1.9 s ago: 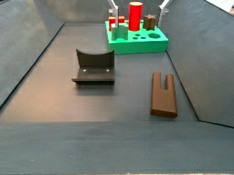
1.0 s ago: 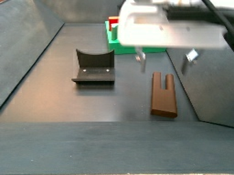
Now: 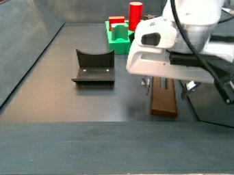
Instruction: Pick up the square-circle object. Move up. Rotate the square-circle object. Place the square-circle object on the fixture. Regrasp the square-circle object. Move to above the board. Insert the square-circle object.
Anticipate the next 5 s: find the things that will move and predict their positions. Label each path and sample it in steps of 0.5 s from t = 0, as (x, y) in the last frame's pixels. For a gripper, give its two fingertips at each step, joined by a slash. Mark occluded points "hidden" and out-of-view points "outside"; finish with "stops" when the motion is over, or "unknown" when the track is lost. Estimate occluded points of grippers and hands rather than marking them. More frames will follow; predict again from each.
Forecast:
brown two-pronged square-circle object: (164, 96) (165, 96) (166, 97) (167, 96) (167, 93) (170, 85) (158, 62) (152, 47) (155, 48) (159, 51) (164, 53)
gripper: (148, 94)/(180, 98) (149, 101)/(180, 107) (158, 104)/(172, 106) (160, 102)/(174, 105) (159, 101)/(173, 104) (162, 91)/(177, 94) (150, 73)/(165, 76) (143, 53)/(157, 56) (144, 53)/(157, 58) (146, 52)/(155, 59) (148, 52)/(153, 60)

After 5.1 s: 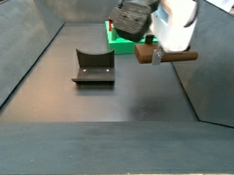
brown two-pronged square-circle object: (165, 53) (165, 56) (166, 60) (165, 62) (163, 64) (159, 65) (157, 73) (154, 84) (152, 91) stops
gripper: (148, 52)/(152, 60) (150, 52)/(150, 59) (153, 52)/(148, 59) (155, 53)/(146, 58) (156, 54)/(144, 57) (157, 55)/(143, 55) (156, 63)/(143, 63) (153, 75)/(141, 75) (156, 83)/(134, 83) (160, 74)/(132, 74) (163, 61)/(134, 60)

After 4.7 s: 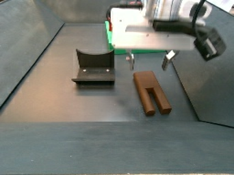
gripper: (161, 69)/(133, 69) (165, 54)/(135, 55) (161, 56)/(137, 62) (157, 53)/(140, 65) (153, 52)/(145, 67) (148, 51)/(151, 68) (143, 51)/(156, 68) (139, 52)/(161, 67) (136, 54)/(164, 65) (135, 56)/(165, 62) (135, 59)/(165, 60)

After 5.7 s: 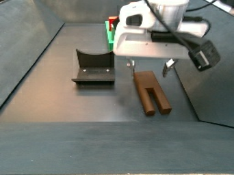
brown two-pronged square-circle object: (151, 92) (150, 91) (150, 86) (153, 76) (156, 63) (161, 46) (158, 29) (141, 19) (123, 9) (112, 11) (101, 21)
gripper: (134, 75)/(161, 76) (132, 83)/(159, 84) (140, 78)/(152, 79) (141, 69)/(154, 70) (142, 56)/(156, 57) (146, 39)/(160, 40) (142, 22)/(157, 23) (127, 12)/(142, 13) (114, 8)/(129, 8) (105, 11)/(119, 11) (92, 13)/(105, 13)

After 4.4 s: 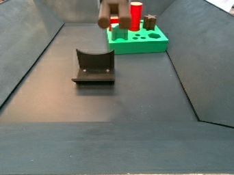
brown two-pronged square-circle object: (114, 9) (101, 20) (100, 24) (100, 29) (99, 35) (97, 48) (96, 56) stops
gripper: (106, 9)/(120, 9) (94, 13)/(108, 14) (89, 12)/(102, 12) (90, 10)/(103, 9) (91, 22)/(103, 22) (92, 40)/(103, 40) (83, 32)/(109, 33) (79, 10)/(108, 10) (92, 9)/(121, 9) (110, 9)/(139, 9) (120, 25)/(145, 28)

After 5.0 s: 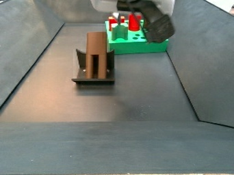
brown two-pronged square-circle object: (96, 56) (96, 56) (96, 56) (96, 56) (96, 56) (96, 56) (96, 56) (96, 56) (95, 53) (93, 41) (88, 24)
gripper: (120, 25)/(145, 28) (122, 34)/(143, 39) (124, 35)/(140, 41) (126, 37)/(135, 41) (128, 38)/(131, 40) (122, 38)/(122, 39) (113, 39)/(112, 39) (105, 39)/(103, 40) (99, 39)/(96, 40) (94, 33)/(91, 33) (89, 12)/(85, 10)

